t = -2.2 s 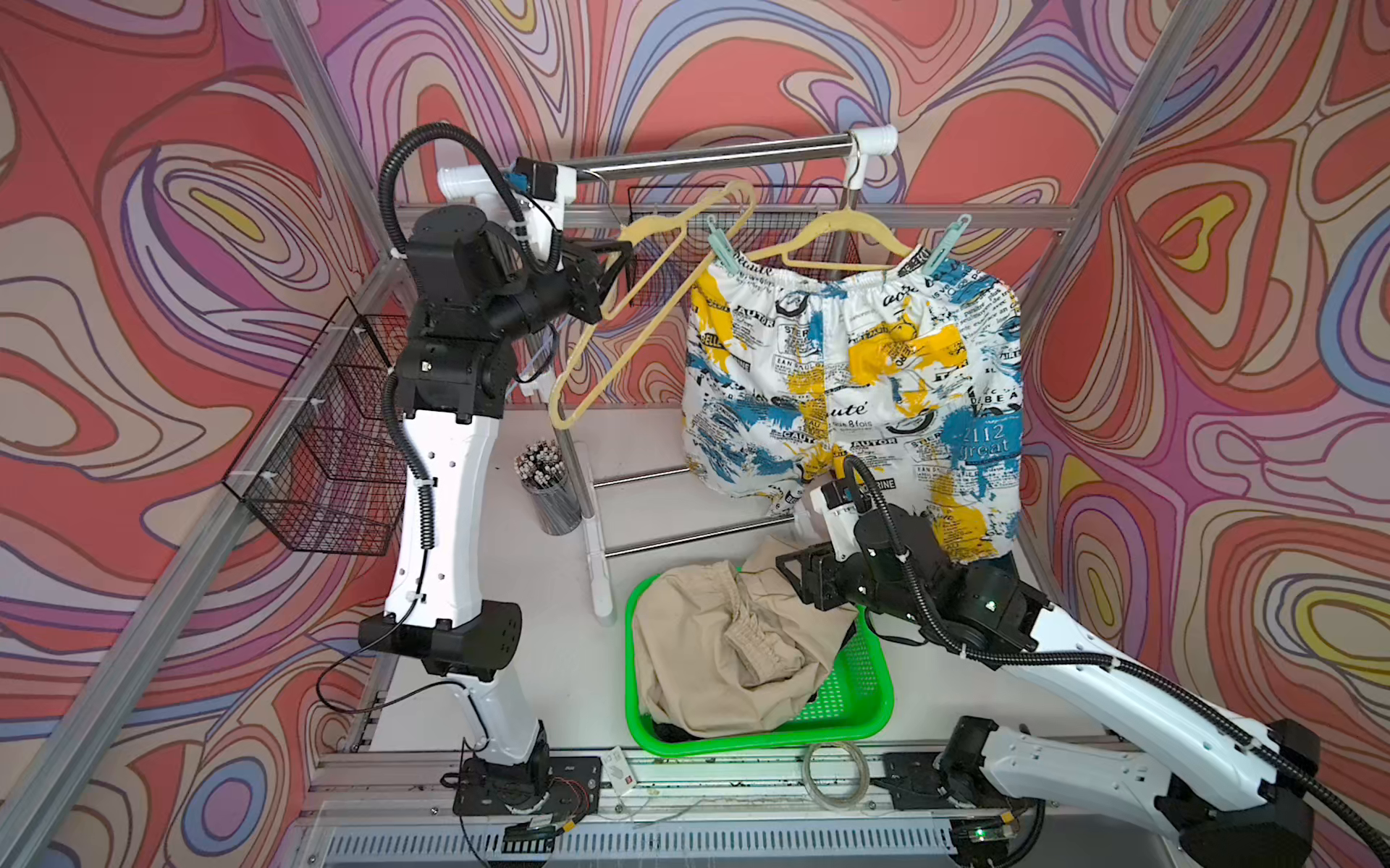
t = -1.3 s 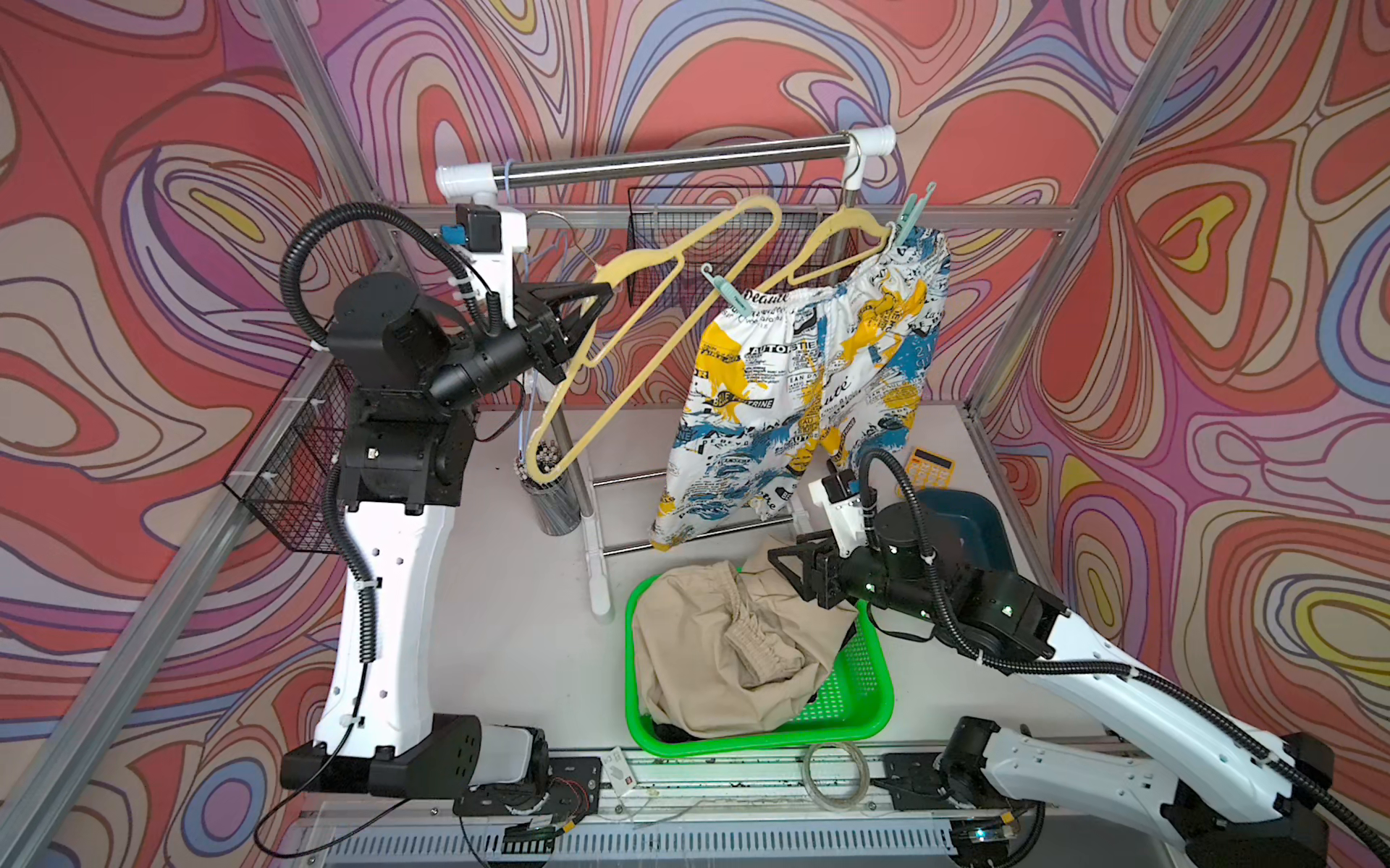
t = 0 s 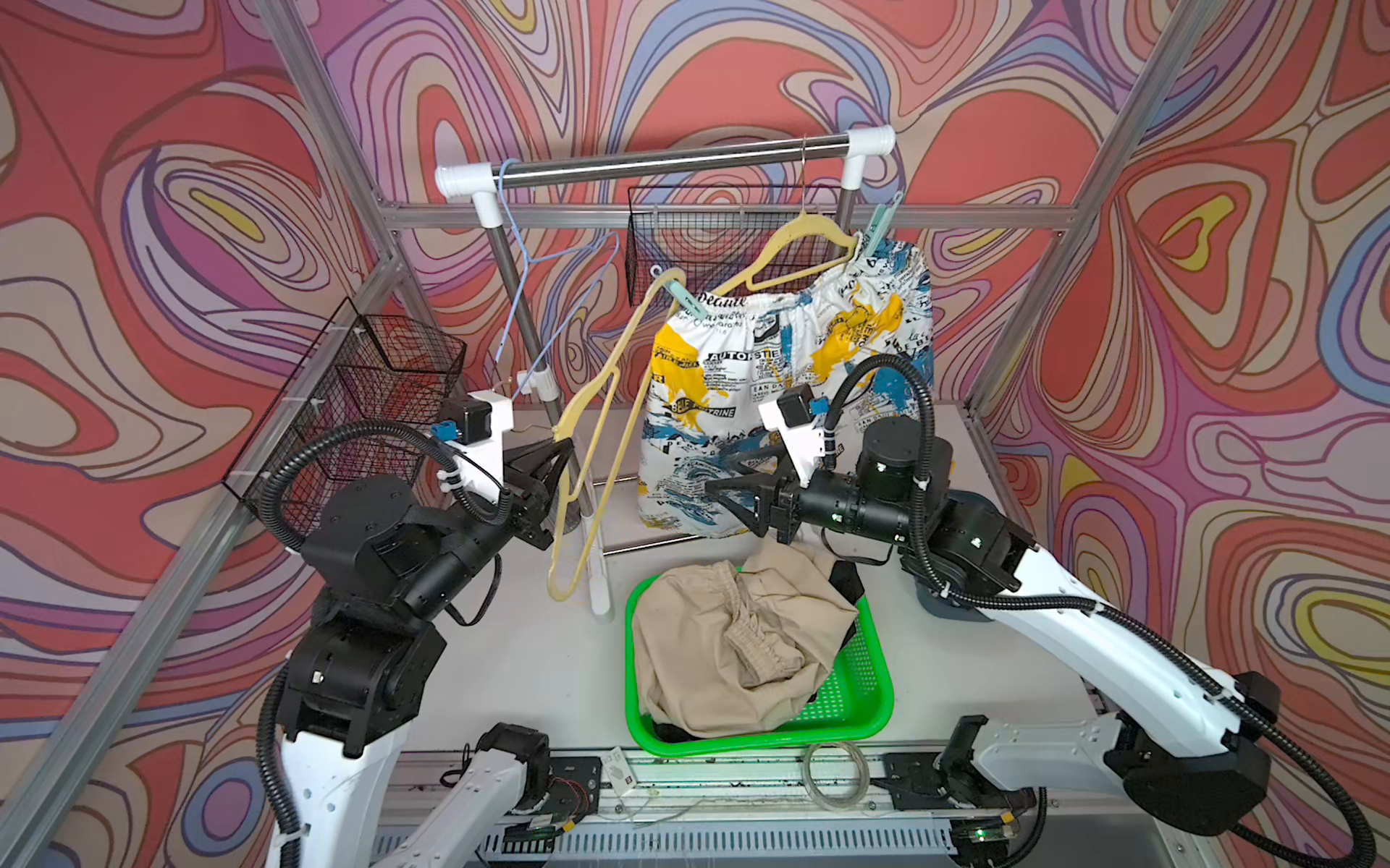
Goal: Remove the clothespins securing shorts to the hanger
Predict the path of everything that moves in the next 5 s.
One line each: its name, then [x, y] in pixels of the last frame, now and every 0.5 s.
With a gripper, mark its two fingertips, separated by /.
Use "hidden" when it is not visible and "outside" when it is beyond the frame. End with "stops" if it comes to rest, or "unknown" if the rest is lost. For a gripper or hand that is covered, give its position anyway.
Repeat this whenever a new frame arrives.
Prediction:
empty yellow hanger: [610, 419] [572, 394] [573, 369] [615, 395] [612, 396] [610, 396] [607, 391] [604, 360] [600, 329] [600, 296] [617, 272]
patterned shorts: [782, 391] [736, 406] [745, 399] [804, 386] [796, 385] stops
teal clothespin: [680, 295] [659, 274] [649, 254] [671, 234] [670, 235] [668, 236] [667, 236] [669, 234] [670, 232] stops
teal clothespin: [882, 224] [865, 243] [871, 247] [884, 252] [882, 253] [879, 255] [877, 256] [877, 258] [876, 259] [875, 260] [888, 258]
robot's left gripper: [566, 439]/[569, 441] [528, 416]/[532, 417] [538, 375]/[541, 376] [578, 395]/[581, 396] [635, 476]/[637, 479] [628, 458]/[630, 461] [553, 396]/[556, 398] [574, 366]/[577, 367] [553, 330]/[556, 331] [579, 277]/[583, 278] [608, 257]/[611, 258]
robot's right gripper: [708, 485]/[727, 462] [713, 481]/[736, 463] [713, 483]/[736, 467] [719, 477]/[741, 460] [756, 496]/[756, 457] [743, 491]/[735, 447] [804, 462]/[818, 423] [782, 460]/[806, 436] [788, 466]/[813, 444] [801, 467]/[826, 446] [798, 470]/[823, 450]

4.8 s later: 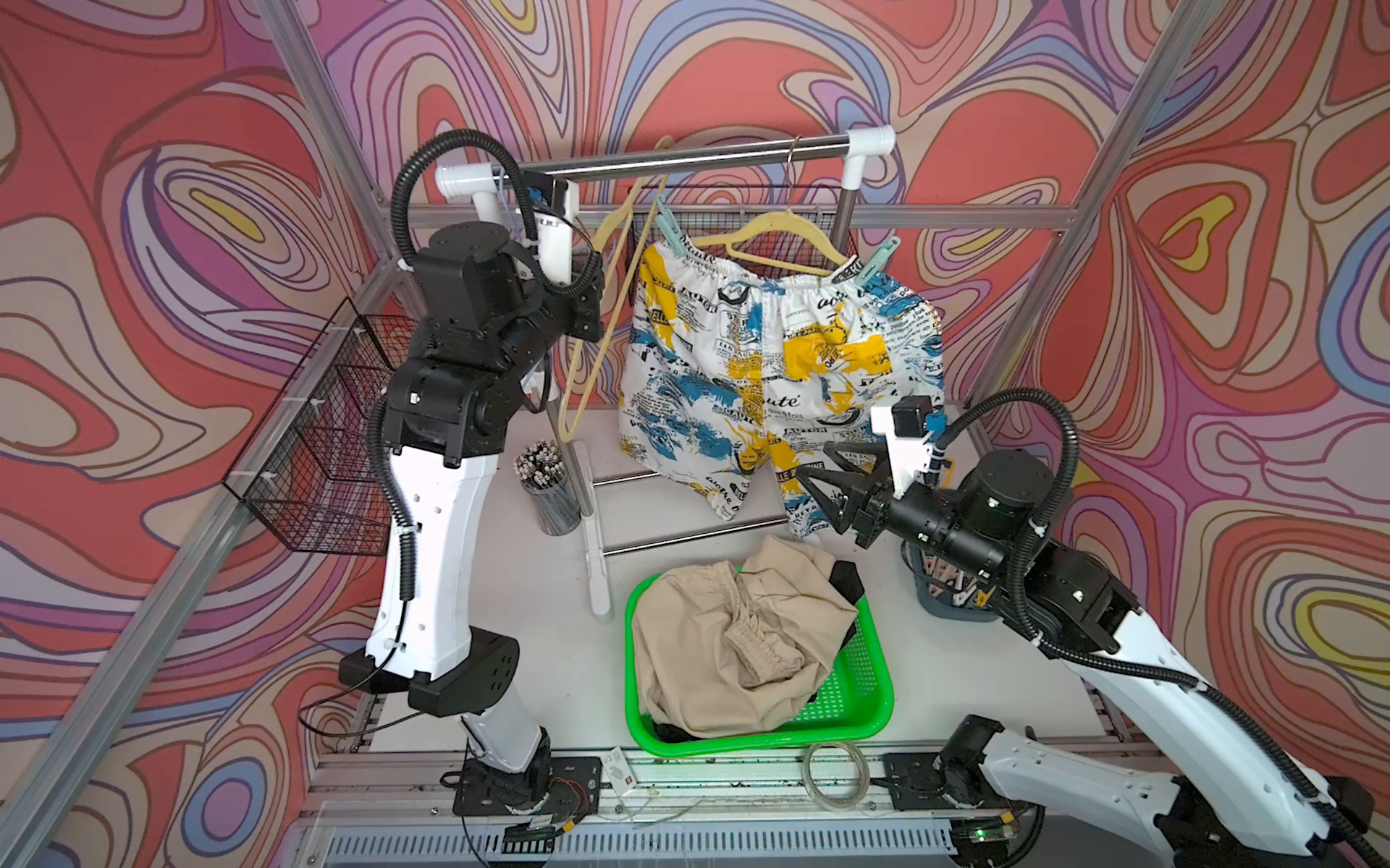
empty yellow hanger: [608, 271] [635, 273] [637, 253] [635, 229] [632, 234] [626, 259] [618, 280] stops
patterned shorts: [782, 380] [807, 384] stops
yellow hanger with shorts: [775, 245] [806, 243] stops
teal clothespin: [671, 230] [696, 232] [698, 232] [698, 232] [702, 232] [699, 239] [690, 250] [688, 240] [693, 234] stops
teal clothespin: [875, 260] [914, 253] [918, 251] [917, 250] [914, 253] [912, 250] [907, 244] [900, 251] stops
robot's left gripper: [594, 258]/[598, 259] [625, 257]/[628, 259] [600, 226]/[603, 228] [587, 216]/[589, 217] [590, 227]/[592, 228] [585, 243]/[587, 244] [575, 252]/[607, 263] [542, 249]/[598, 257] [530, 281]/[583, 286] [537, 290]/[585, 299] [552, 303]/[597, 310]
robot's right gripper: [799, 469]/[823, 448] [798, 476]/[822, 457] [800, 477]/[825, 458] [792, 476]/[817, 459] [789, 473]/[813, 457] [787, 474]/[811, 459] [787, 475]/[811, 460] [788, 476]/[813, 461] [738, 432]/[761, 418] [667, 339]/[690, 331] [695, 331]/[721, 326]

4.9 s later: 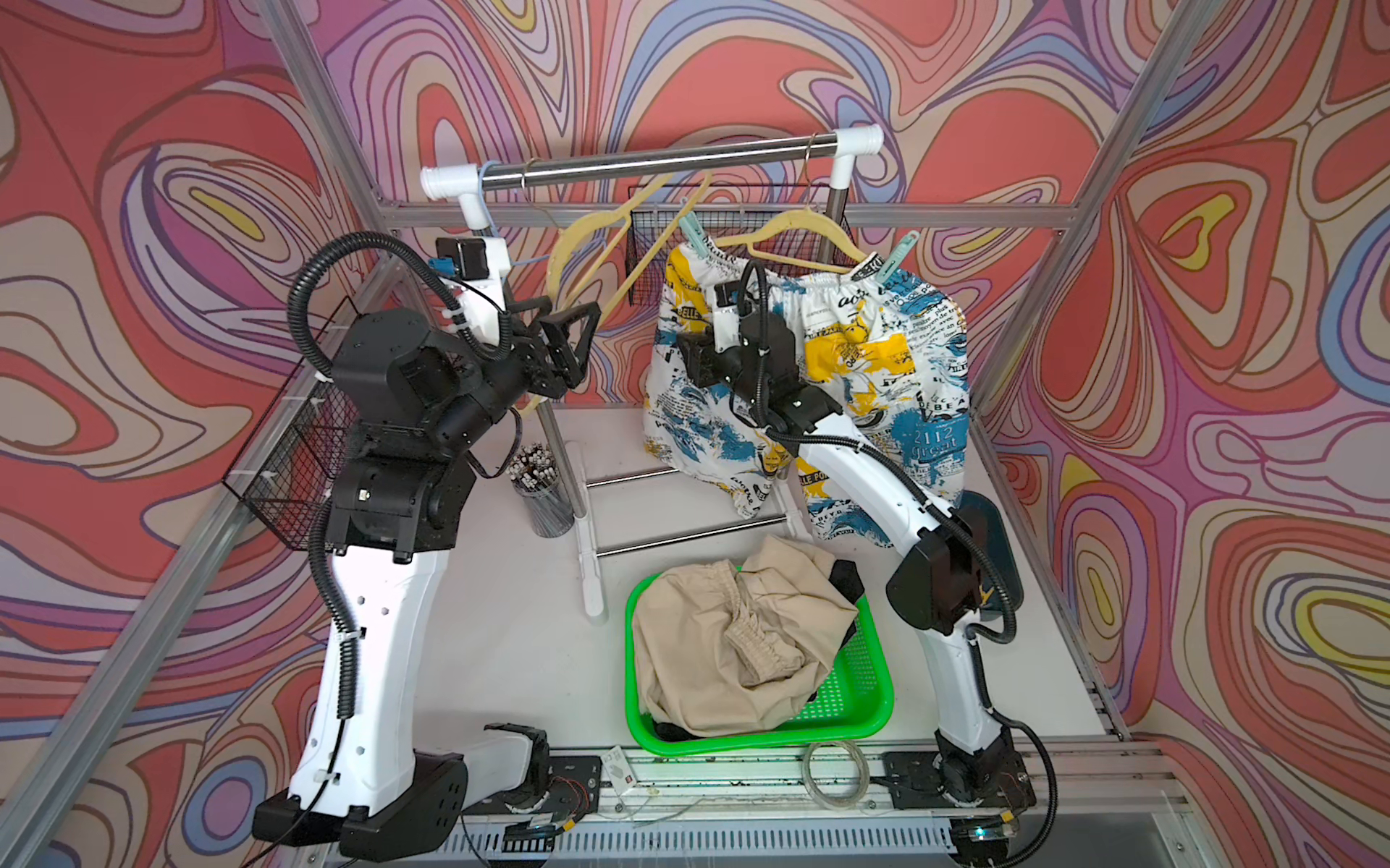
robot's left gripper: [551, 302]/[596, 309] [554, 304]/[598, 311] [581, 297]/[622, 311] [572, 275]/[606, 286] [604, 288]/[608, 290] [570, 289]/[608, 304] [570, 252]/[611, 272] [573, 256]/[608, 272] [546, 267]/[592, 285] [544, 266]/[589, 283] [572, 280]/[580, 283]
robot's right gripper: [680, 335]/[706, 330] [719, 327]/[747, 323] [708, 321]/[730, 317] [708, 322]/[728, 317] [709, 322]/[730, 317] [708, 348]/[729, 344] [722, 370]/[743, 366] [734, 377]/[754, 373] [732, 378]/[752, 374] [711, 324]/[731, 319] [705, 339]/[724, 334]

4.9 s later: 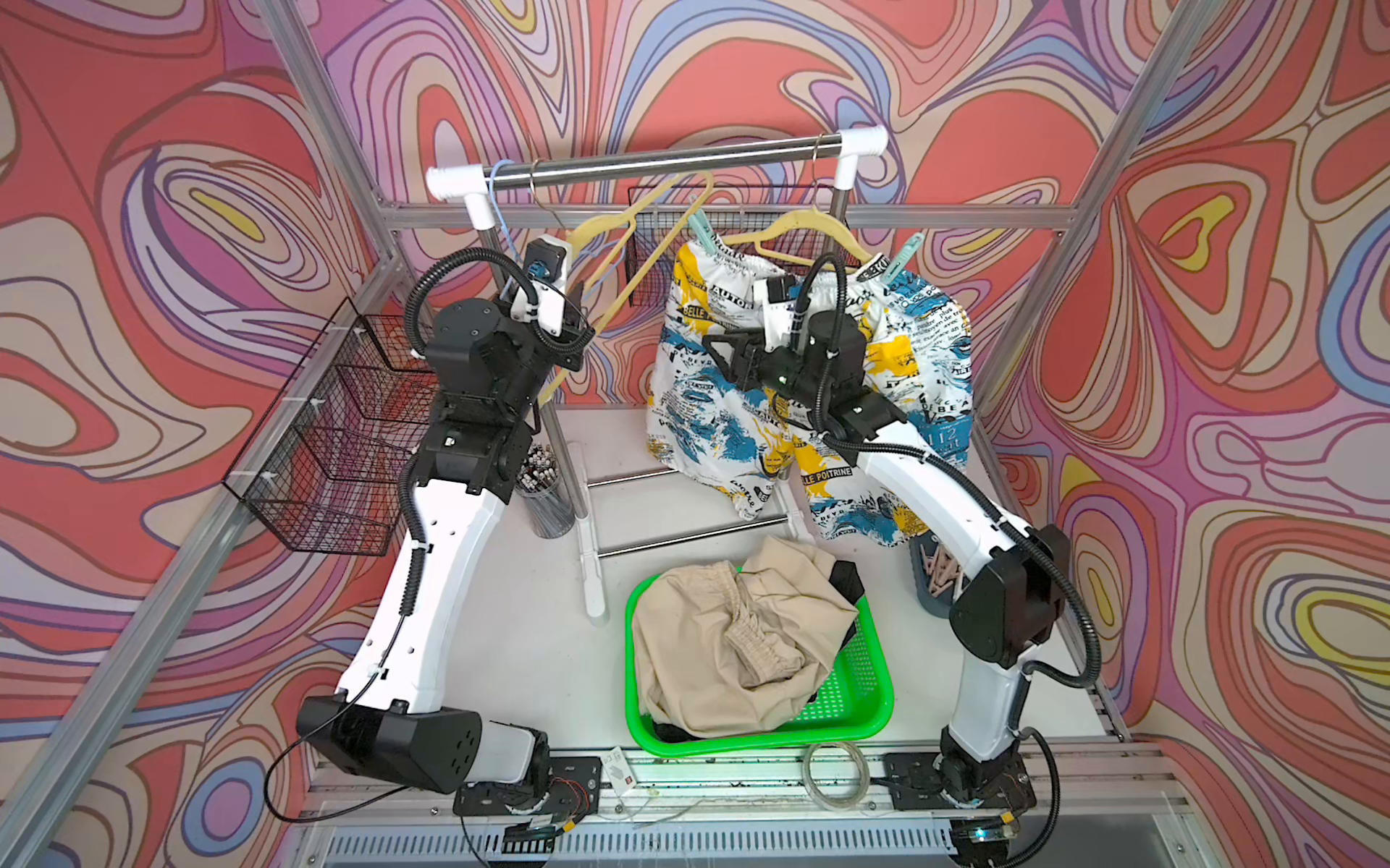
empty yellow hanger: [617, 271] [610, 282] [600, 282] [589, 281] [581, 286] [576, 297] [571, 308] [556, 325] stops
patterned shorts: [810, 386] [799, 384] [779, 376] [781, 372] [785, 373] stops
teal clothespin: [704, 230] [693, 226] [675, 218] [678, 214] [679, 217] [677, 223] stops
robot's left gripper: [561, 276]/[582, 285] [580, 286]/[584, 288] [573, 295]/[577, 296] [566, 294]/[569, 295] [562, 288]/[566, 288] [557, 297]/[560, 297] [553, 328]/[589, 327] [506, 348]/[562, 344] [451, 376]/[513, 380] [562, 368]/[607, 385] [613, 371]/[645, 382]
robot's right gripper: [705, 338]/[725, 333] [705, 340]/[724, 336] [692, 297]/[711, 292] [693, 308]/[714, 305] [704, 333]/[724, 330] [712, 340]/[732, 336] [716, 341]/[736, 336] [747, 322]/[771, 313] [839, 297]/[881, 287] [937, 274]/[996, 277] [963, 243]/[1006, 258]

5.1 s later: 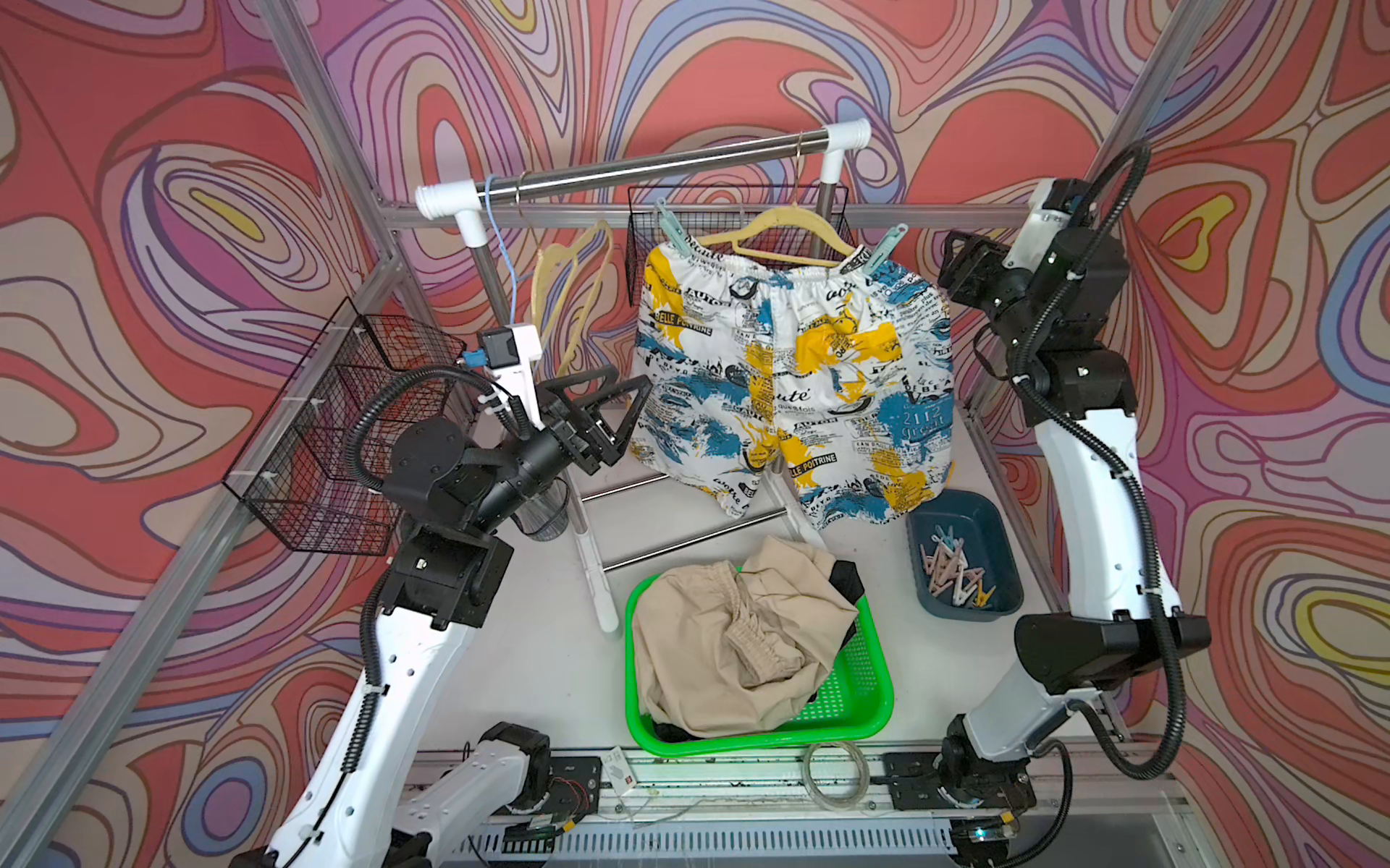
patterned shorts: [793, 380] [747, 367] [746, 382] [738, 406] [712, 430] [699, 432] [697, 430] [697, 430] [667, 434] [666, 429] [659, 423]
yellow hanger with shorts: [782, 239] [749, 239] [729, 249] [704, 260] [664, 276] [655, 278] [643, 282] [643, 282] [639, 278] [645, 265] [648, 263]
teal clothespin: [675, 230] [654, 207] [645, 208] [641, 213] [625, 221] [617, 219] [619, 217] [619, 217] [636, 208] [657, 190] [679, 173]
teal clothespin: [884, 247] [848, 269] [814, 282] [767, 297] [697, 323] hidden hidden hidden hidden hidden hidden
light blue wire hanger: [513, 336] [513, 336] [520, 334] [528, 330] [535, 328] [539, 325] [539, 325] [536, 325] [539, 325] [525, 332] [524, 335]
robot's left gripper: [616, 370]/[647, 381] [633, 373]/[662, 385] [688, 371]/[726, 386] [705, 385]/[747, 402] [690, 349]/[743, 363] [691, 345]/[744, 357] [667, 339]/[713, 346] [649, 344]/[675, 347] [638, 346]/[641, 347] [648, 335]/[651, 336] [630, 326]/[633, 327]
robot's right gripper: [952, 236]/[993, 250] [884, 303]/[914, 313] [854, 306]/[871, 311] [761, 357]/[778, 355] [683, 372]/[711, 361] [672, 373]/[706, 362] [657, 384]/[690, 372] [669, 406]/[702, 393] [710, 402]/[747, 389] [756, 401]/[798, 389] [771, 403]/[815, 392]

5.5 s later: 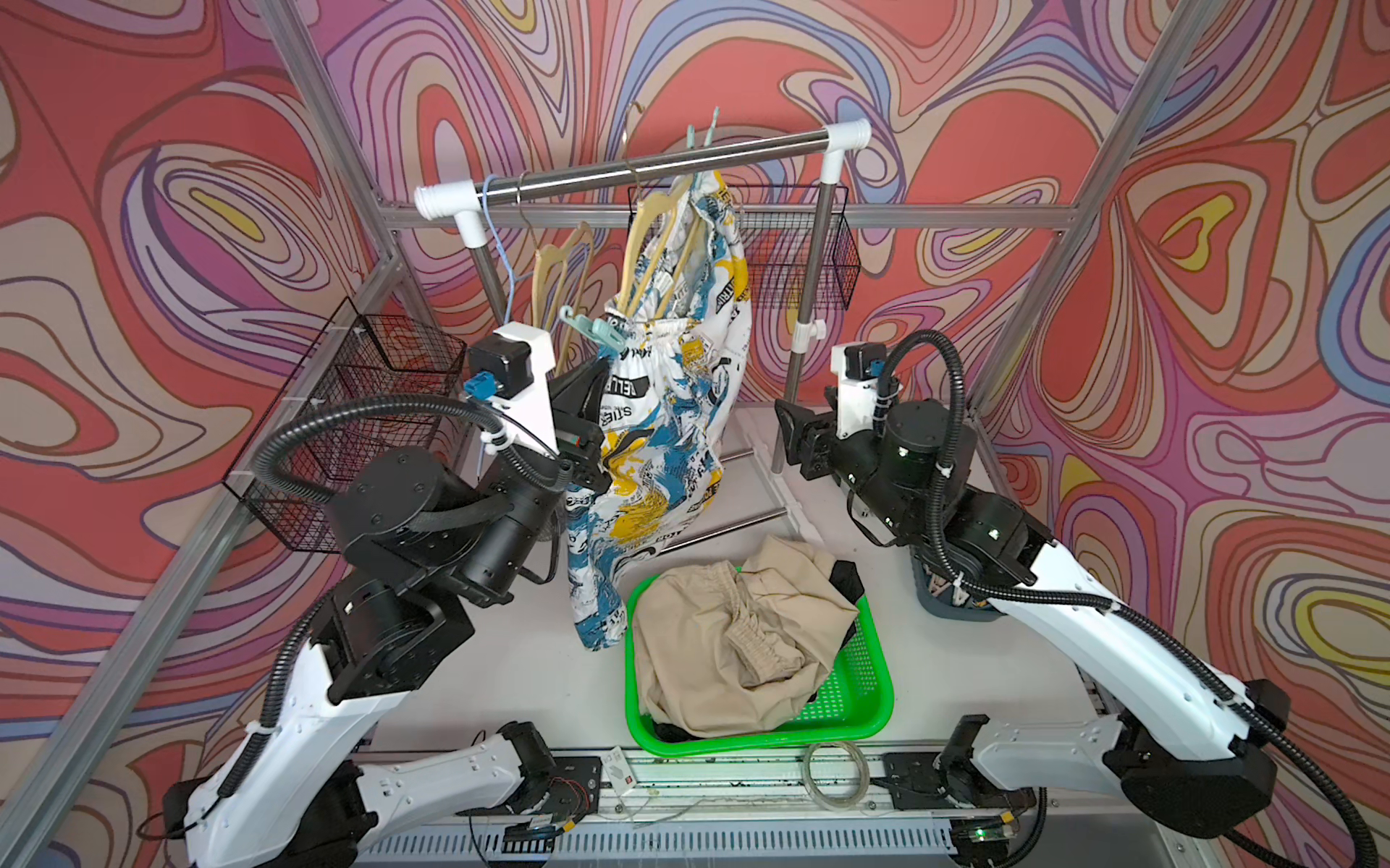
patterned shorts: [652, 417] [622, 445] [648, 470] [699, 487] [738, 473] [748, 513] [732, 572] [730, 615] stops
yellow hanger with shorts: [652, 260] [622, 298] [669, 344] [731, 358] [756, 327] [774, 373] [760, 454] [766, 530] [772, 556] [771, 548] [769, 540]
teal clothespin: [702, 156] [667, 198] [757, 243] [844, 258] [896, 206] [890, 270] [843, 384] [847, 482] [856, 521] [857, 517] [856, 510]
teal clothespin: [593, 330] [557, 375] [566, 416] [595, 429] [603, 403] [636, 444] [654, 503] [673, 557] [679, 571] [679, 559] [678, 549]
robot's left gripper: [601, 361]/[604, 362] [560, 403]/[563, 405] [579, 448]/[582, 450] [610, 460]/[612, 462] [632, 422]/[634, 425] [639, 471]/[641, 473] [655, 521]/[657, 523] [672, 581]/[673, 583] [677, 600]/[679, 602] [666, 579]/[668, 581] [671, 570]/[672, 571]
robot's right gripper: [779, 402]/[823, 391] [792, 398]/[838, 388] [807, 397]/[853, 387] [838, 393]/[888, 386] [927, 388]/[982, 390] [923, 393]/[979, 396] [897, 397]/[953, 397] [886, 395]/[933, 393] [877, 442]/[903, 436] [893, 457]/[899, 445] [888, 482]/[891, 461]

